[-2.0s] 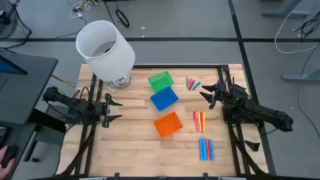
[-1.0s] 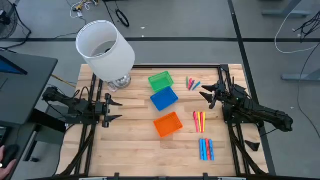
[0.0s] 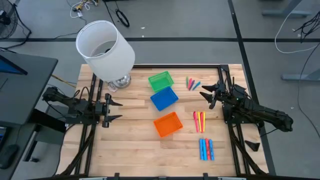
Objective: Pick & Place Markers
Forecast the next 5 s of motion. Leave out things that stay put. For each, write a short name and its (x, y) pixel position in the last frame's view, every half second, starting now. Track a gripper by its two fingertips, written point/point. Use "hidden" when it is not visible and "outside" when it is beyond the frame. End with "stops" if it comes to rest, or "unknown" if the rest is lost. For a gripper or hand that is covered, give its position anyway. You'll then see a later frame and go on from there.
right gripper: (202, 86)/(199, 92) (202, 86)/(199, 92) (202, 86)/(199, 92) (203, 84)/(200, 89) (205, 84)/(202, 87) (205, 85)/(202, 87) (208, 88)/(204, 90) (211, 94)/(207, 95) (212, 101)/(208, 102) (210, 108)/(205, 109) (205, 114)/(201, 114)

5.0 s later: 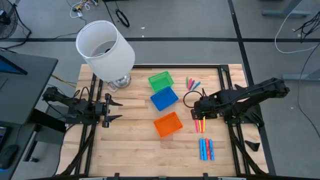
pink marker: (195, 122) (195, 122) (195, 122) (195, 122) (195, 122) (195, 122) (195, 122) (195, 122) (196, 119) (195, 116) (194, 114)
right gripper: (205, 114)/(201, 114) (201, 117)/(197, 118) (200, 119)/(195, 120) (199, 120)/(194, 121) (198, 121)/(194, 122) (198, 121)/(194, 122) (197, 121)/(194, 122) (197, 121)/(194, 122) (198, 118)/(195, 119) (197, 115)/(194, 116) (195, 114)/(194, 116)

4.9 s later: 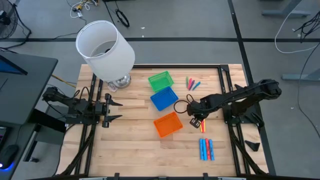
pink marker: (194, 114) (194, 114) (194, 115) (189, 115) (183, 115) (173, 116) (169, 117) (167, 104) (165, 96) (163, 93) (163, 94)
right gripper: (195, 114)/(194, 116) (194, 114)/(194, 116) (194, 114)/(194, 116) (189, 114)/(189, 116) (182, 114)/(183, 116) (173, 115)/(174, 117) (169, 116)/(170, 118) (167, 103)/(168, 105) (164, 95)/(165, 97) (163, 92)/(164, 94) (162, 93)/(163, 95)

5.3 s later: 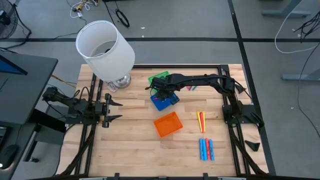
right gripper: (162, 93)/(163, 96) (162, 93)/(163, 96) (161, 93)/(163, 96) (162, 93)/(165, 96) (161, 94)/(164, 96) (166, 96)/(167, 98) (182, 102)/(178, 104) (199, 110)/(195, 112) (205, 111)/(201, 112) (208, 111)/(204, 112) (207, 116)/(202, 116)

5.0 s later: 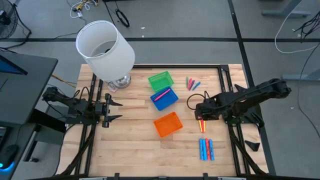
yellow marker: (204, 122) (204, 122) (204, 122) (204, 122) (204, 122) (205, 122) (206, 122) (210, 118) (210, 116) (208, 115) (207, 114)
right gripper: (207, 116)/(202, 116) (206, 118)/(202, 119) (206, 120)/(202, 120) (206, 121)/(202, 122) (206, 122)/(201, 122) (206, 121)/(203, 122) (207, 121)/(205, 122) (211, 117)/(209, 118) (211, 115)/(209, 117) stops

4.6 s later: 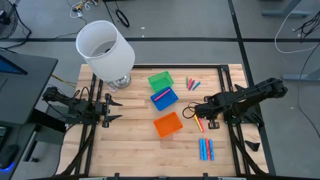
yellow marker: (208, 114) (206, 114) (199, 111) (187, 104) (175, 99) (169, 96) (168, 97) (167, 100) stops
right gripper: (208, 114)/(208, 116) (206, 113)/(207, 115) (199, 109)/(200, 111) (186, 103)/(187, 105) (175, 98)/(176, 100) (168, 96)/(169, 98) (167, 96)/(168, 98) (166, 98)/(168, 101) (164, 97)/(166, 100) (161, 95)/(163, 98) (158, 92)/(161, 95)

